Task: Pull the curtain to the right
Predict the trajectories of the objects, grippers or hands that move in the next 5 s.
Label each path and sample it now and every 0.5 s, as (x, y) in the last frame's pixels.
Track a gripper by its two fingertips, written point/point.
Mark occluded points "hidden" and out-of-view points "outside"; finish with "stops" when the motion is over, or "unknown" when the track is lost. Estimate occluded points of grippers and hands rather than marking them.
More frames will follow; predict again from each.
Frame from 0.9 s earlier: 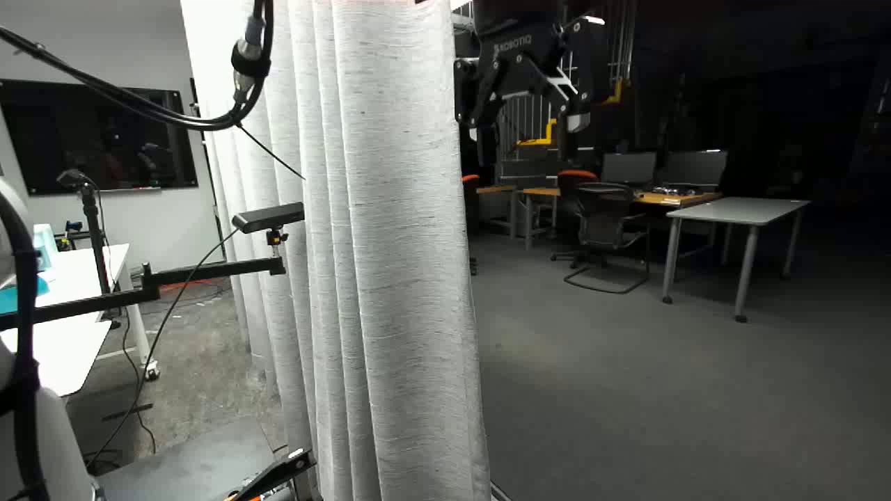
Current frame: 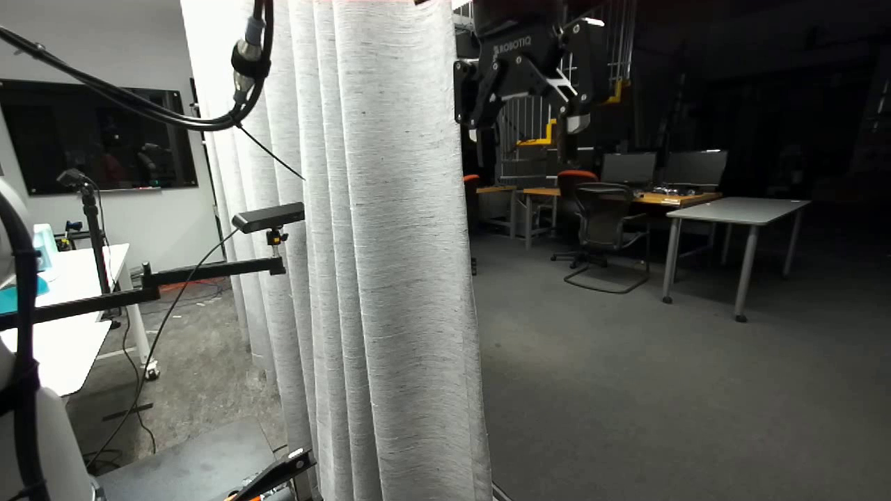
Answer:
light gray curtain: (356, 234) (356, 234) (356, 234) (356, 234) (356, 234) (357, 234) (358, 234) (358, 234) (358, 235) (374, 237) (415, 241)
black robot gripper: (486, 163)/(568, 157) (484, 165)/(565, 161) (459, 178)/(539, 171) (429, 178)/(507, 177) (420, 173)/(495, 173) (416, 163)/(488, 164) (415, 144)/(483, 141) (419, 137)/(473, 132) (439, 147)/(461, 144) (484, 145)/(491, 144) (576, 138)/(583, 137)

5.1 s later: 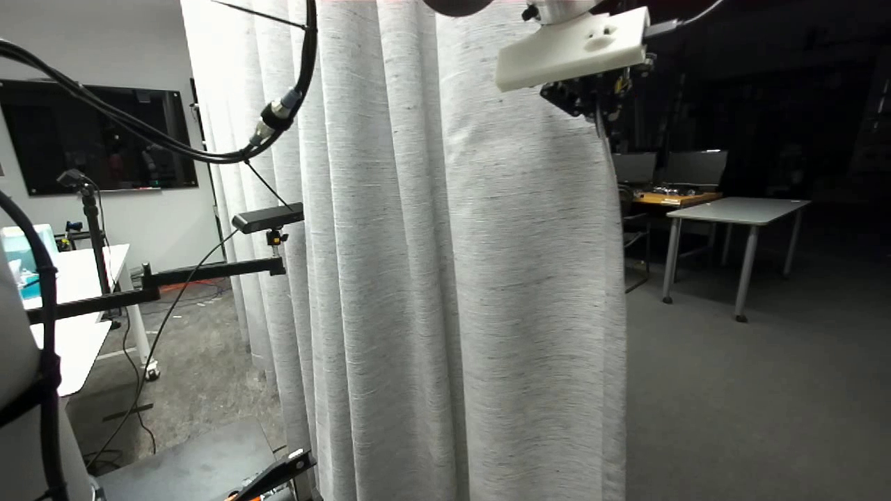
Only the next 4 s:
light gray curtain: (426, 242) (522, 244) (557, 245) stops
black robot gripper: (600, 136)/(607, 135) (812, 84)/(819, 82) outside outside outside outside outside outside (768, 289)/(877, 313)

